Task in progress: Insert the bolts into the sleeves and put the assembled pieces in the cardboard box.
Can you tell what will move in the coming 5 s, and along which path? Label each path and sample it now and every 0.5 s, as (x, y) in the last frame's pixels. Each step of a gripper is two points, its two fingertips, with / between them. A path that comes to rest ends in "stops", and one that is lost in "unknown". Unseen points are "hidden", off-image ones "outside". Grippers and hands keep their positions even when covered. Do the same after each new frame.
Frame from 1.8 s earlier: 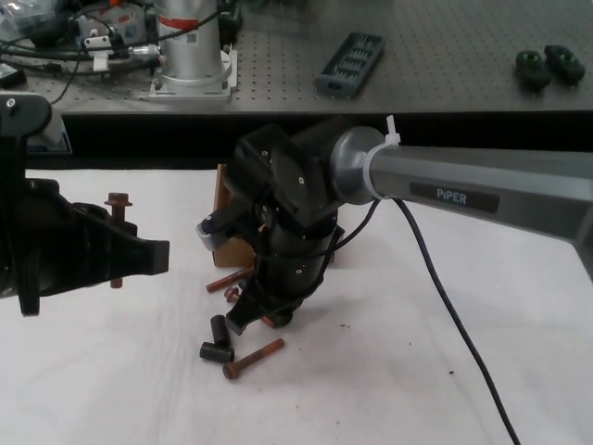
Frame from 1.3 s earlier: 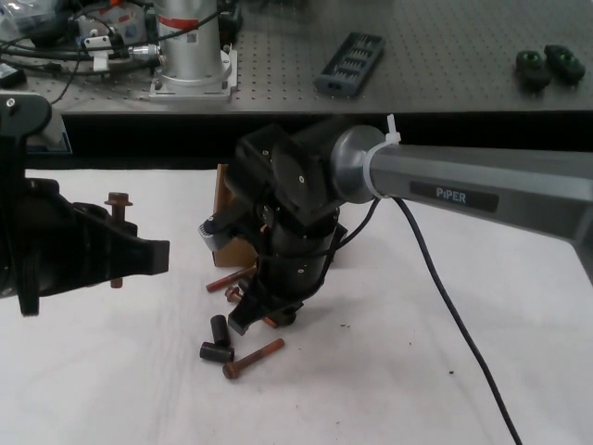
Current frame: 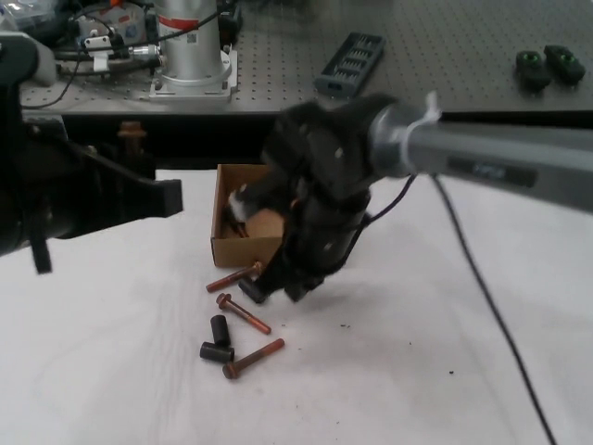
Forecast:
rusty bolt: (135, 169) (215, 155) (278, 161) (312, 184) (318, 216) (319, 222) (316, 218) stops
black sleeve: hidden (341, 273) (339, 279) (335, 280) (332, 283) (330, 283) (329, 289) (329, 291) (330, 299) (330, 300) (328, 291)
robot's left gripper: (136, 171)/(146, 172) (216, 156)/(223, 154) (274, 156)/(277, 153) (315, 187)/(318, 184) (322, 221)/(325, 221) (322, 222)/(325, 222) (319, 218)/(323, 218) (318, 217)/(322, 216) (320, 220)/(324, 219) (320, 216)/(324, 216) (316, 214)/(320, 215)
robot's right gripper: (295, 289)/(302, 284) (343, 292)/(351, 288) (341, 307)/(347, 304) (334, 296)/(339, 292) (334, 313)/(338, 310) (329, 301)/(333, 297) (330, 317)/(334, 314) (328, 308)/(332, 304) (330, 316)/(335, 312) (327, 309)/(331, 305) (327, 309)/(331, 306)

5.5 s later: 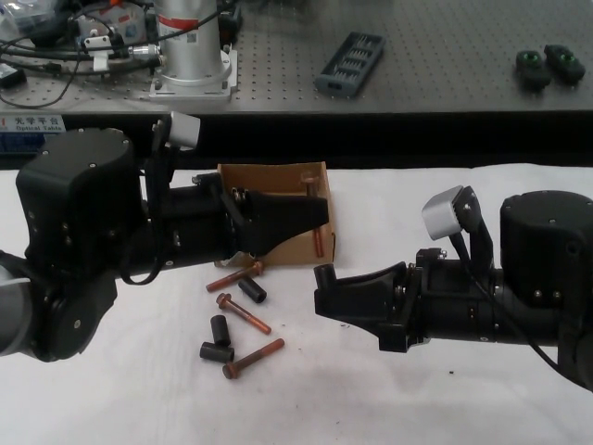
rusty bolt: (314, 214) (321, 220) (322, 221) (324, 228) (331, 247) (323, 212) (292, 197) (266, 230) (256, 233) stops
black sleeve: (326, 281) (326, 281) (327, 278) (328, 269) (332, 251) (321, 196) (290, 187) (265, 225) (254, 228) stops
robot's left gripper: (316, 215)/(320, 216) (326, 223)/(329, 223) (324, 221)/(328, 221) (324, 223)/(327, 222) (320, 225)/(335, 225) (194, 158)/(219, 157) (101, 179)/(137, 180) (72, 197)/(112, 197) (156, 251)/(185, 249) (176, 281)/(203, 273) (197, 327)/(217, 317)
robot's right gripper: (325, 300)/(330, 296) (325, 299)/(330, 296) (324, 293)/(329, 290) (325, 283)/(329, 280) (324, 273)/(328, 270) (332, 221)/(337, 220) (284, 187)/(293, 189) (271, 180)/(298, 187) (341, 224)/(368, 223) (306, 267)/(334, 262) (312, 295)/(339, 285)

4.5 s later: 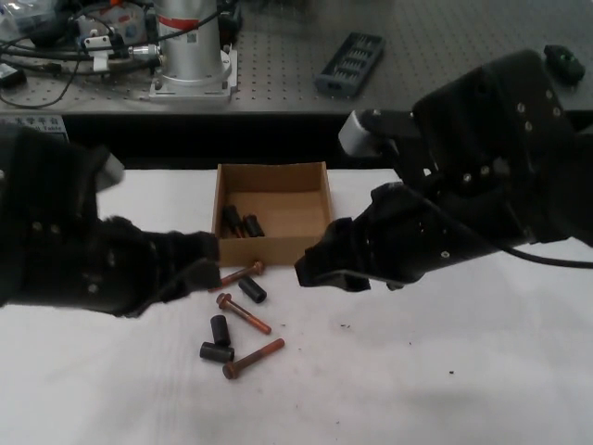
rusty bolt: (253, 359) (253, 359) (253, 359) (253, 359) (253, 359) (266, 368) (286, 380) stops
black sleeve: (217, 352) (217, 352) (217, 352) hidden hidden hidden (231, 356) (234, 344) (255, 308) (303, 340) (351, 372)
robot's left gripper: (176, 281)/(203, 273) (197, 327)/(217, 317) (38, 288)/(63, 280) (6, 281)/(32, 272) outside/(9, 268) outside/(6, 273) outside/(12, 275) outside/(13, 275) outside/(15, 277) (48, 270)/(71, 259) (148, 295)/(169, 289)
robot's right gripper: (306, 267)/(334, 262) (312, 295)/(339, 285) (229, 343)/(252, 328) (230, 375)/(244, 353) (203, 344)/(216, 322) (217, 354)/(230, 332) (244, 370)/(251, 355) (245, 365)/(253, 351) (262, 310)/(268, 302) (293, 360)/(299, 353) (358, 387)/(366, 382)

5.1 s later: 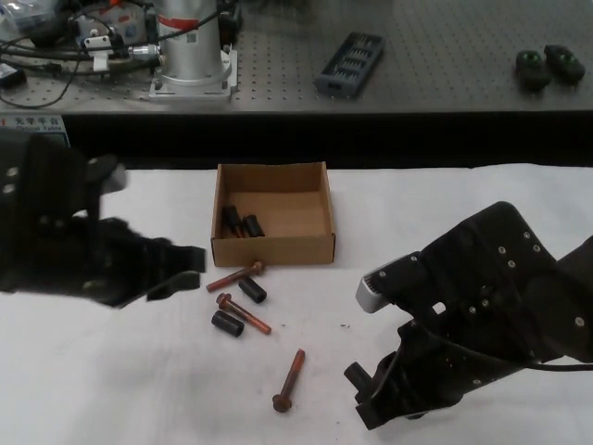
rusty bolt: (235, 277) (235, 277) (235, 277) (235, 277) (235, 277) (237, 278) (239, 280) (239, 270) (218, 194) (203, 137) (225, 156)
black sleeve: (360, 378) (357, 375) (354, 372) (350, 368) (347, 363) (346, 362) (346, 362) (347, 359) (305, 308) (276, 274) (306, 295)
black sleeve: (252, 290) (252, 290) (252, 290) (252, 290) (252, 290) (254, 289) (258, 288) (265, 288) stops
robot's left gripper: (166, 289)/(186, 285) (184, 272)/(202, 279) (210, 268)/(225, 289) (212, 264)/(224, 285) (213, 270)/(225, 292) (222, 265)/(234, 287) (233, 281)/(238, 292) (239, 280)/(243, 285) (207, 228)/(213, 230) (203, 148)/(208, 146) (215, 168)/(220, 165)
robot's right gripper: (367, 400)/(375, 395) (368, 402)/(376, 396) (366, 403)/(374, 398) (357, 390)/(365, 385) (354, 385)/(362, 380) (353, 384)/(361, 379) (353, 384)/(361, 379) (353, 384)/(361, 379) (313, 319)/(321, 315) (276, 292)/(281, 287) (300, 339)/(304, 334)

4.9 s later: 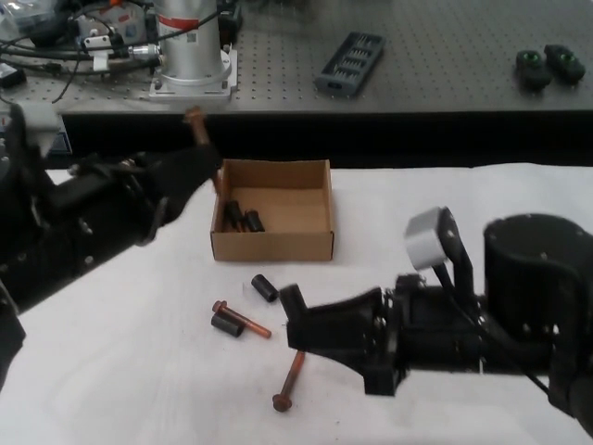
rusty bolt: (207, 150) (296, 177) (309, 176) (321, 175) (333, 174) (323, 177) (319, 191) (328, 206) (329, 213) (334, 213) (337, 203)
black sleeve: (295, 303) (352, 264) (344, 266) (336, 267) (328, 269) (335, 261) (336, 261) (333, 267) (331, 271) (335, 262) (339, 249)
robot's left gripper: (199, 164)/(203, 161) (295, 196)/(299, 194) (322, 184)/(326, 183) (322, 166)/(326, 165) (332, 190)/(337, 189) (328, 183)/(333, 182) (318, 203)/(322, 202) (329, 221)/(333, 221) (329, 226)/(333, 226) (330, 230)/(334, 230) (334, 217)/(338, 219)
robot's right gripper: (296, 332)/(301, 327) (353, 290)/(357, 286) (370, 269)/(374, 266) (362, 271)/(366, 269) (325, 299)/(328, 295) (332, 290)/(335, 286) (331, 292)/(334, 289) (329, 300)/(332, 297) (329, 299)/(331, 295) (329, 297)/(331, 294) (334, 275)/(336, 272)

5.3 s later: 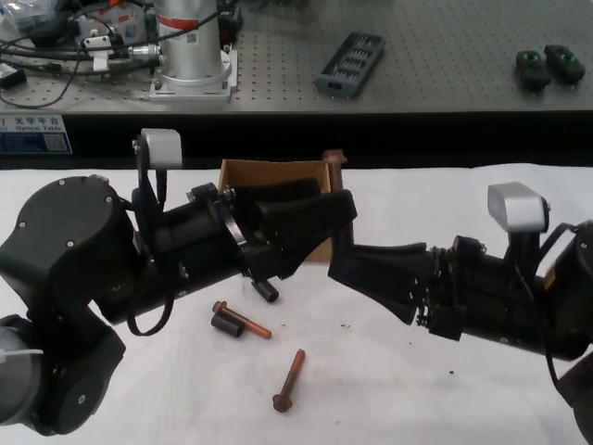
rusty bolt: hidden (257, 228) (257, 228) (257, 228) (245, 222) hidden hidden hidden hidden hidden hidden
black sleeve: hidden (255, 223) (255, 223) (255, 223) (240, 215) hidden hidden hidden hidden hidden hidden
rusty bolt: (242, 320) (242, 320) (242, 320) (242, 320) (242, 320) (242, 320) (242, 320) (245, 318) (252, 313) stops
rusty bolt: (338, 196) (335, 185) (291, 163) (265, 178) (264, 226) hidden hidden hidden hidden hidden hidden
black sleeve: (343, 237) (332, 170) (286, 152) (260, 167) (262, 220) hidden hidden hidden hidden hidden hidden
black sleeve: (227, 324) (227, 324) (227, 324) (227, 324) (227, 324) (227, 324) (226, 326) (227, 324) (230, 318) (221, 324) (209, 334)
robot's left gripper: (330, 204)/(341, 210) (239, 145)/(263, 148) (176, 166)/(192, 161) (162, 172)/(180, 169) (160, 170)/(178, 169) (159, 184)/(178, 182) (80, 177)/(106, 176) (44, 148)/(74, 148) stops
robot's right gripper: (337, 265)/(338, 262) (329, 198)/(332, 198) (284, 167)/(290, 169) (261, 182)/(268, 183) (261, 190)/(282, 196) (245, 249)/(266, 242) (230, 287)/(250, 276) (224, 332)/(245, 318) (257, 310)/(270, 299) (252, 324)/(265, 312) (250, 336)/(263, 324)

